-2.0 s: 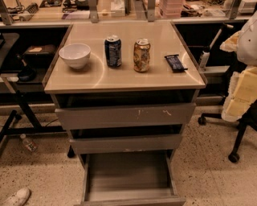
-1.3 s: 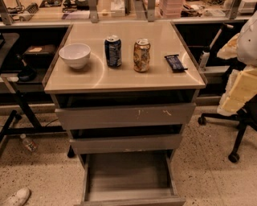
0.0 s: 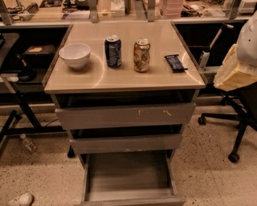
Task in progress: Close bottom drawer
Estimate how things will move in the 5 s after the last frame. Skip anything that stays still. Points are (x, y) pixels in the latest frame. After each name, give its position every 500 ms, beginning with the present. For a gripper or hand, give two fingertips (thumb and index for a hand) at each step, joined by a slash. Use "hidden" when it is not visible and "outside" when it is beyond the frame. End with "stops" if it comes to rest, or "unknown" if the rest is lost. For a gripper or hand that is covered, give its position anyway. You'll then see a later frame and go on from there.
black VR controller: hidden (0, 159) (8, 156) hidden hidden hidden (6, 153) hidden hidden (2, 163) (3, 161)
robot gripper with yellow fingers: (215, 82)/(216, 86) (211, 94)/(212, 98) (197, 121)/(198, 126) (180, 155)/(181, 159) (175, 168)/(177, 172) (173, 176)/(174, 179) (167, 191)/(168, 194) (166, 197)/(167, 200) (165, 200)/(166, 203) (164, 203)/(165, 204) outside
human hand: outside (1, 160)/(9, 154) (8, 155)/(22, 149) (0, 150)/(2, 143) outside (1, 153)/(7, 148) (6, 152)/(20, 146) outside outside (2, 164)/(12, 156) (2, 161)/(14, 154)

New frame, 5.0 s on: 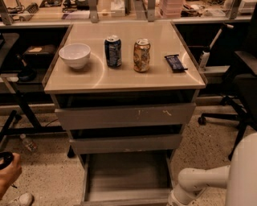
gray wooden drawer: (128, 181) (128, 181) (128, 181) (128, 181) (128, 181) (128, 180) (128, 179) (128, 178) (128, 173) (128, 171) (128, 171)

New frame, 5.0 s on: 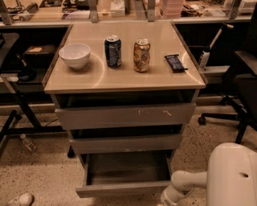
gray wooden drawer: (128, 171) (128, 171) (128, 171) (128, 171) (128, 171) (128, 170) (127, 167) (127, 165) (127, 161) (127, 159) (127, 159)
robot gripper with yellow fingers: (158, 204)/(160, 204) (157, 204)/(159, 204) (157, 204)/(158, 204) (152, 203)/(154, 204) (151, 199)/(153, 201) (151, 195)/(153, 197) (151, 193)/(153, 195) (151, 195)/(152, 197) (150, 200)/(152, 202) (149, 202)/(151, 204) (147, 198)/(149, 200)

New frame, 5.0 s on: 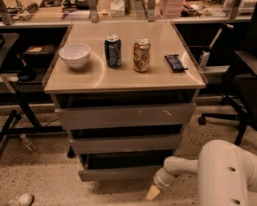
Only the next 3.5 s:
robot gripper with yellow fingers: (147, 198)/(149, 200) (148, 191)/(149, 193) (148, 187)/(150, 189) (148, 184)/(149, 186) (147, 181)/(148, 183) (146, 179)/(148, 180) (147, 179)/(148, 180) (145, 183)/(147, 184)

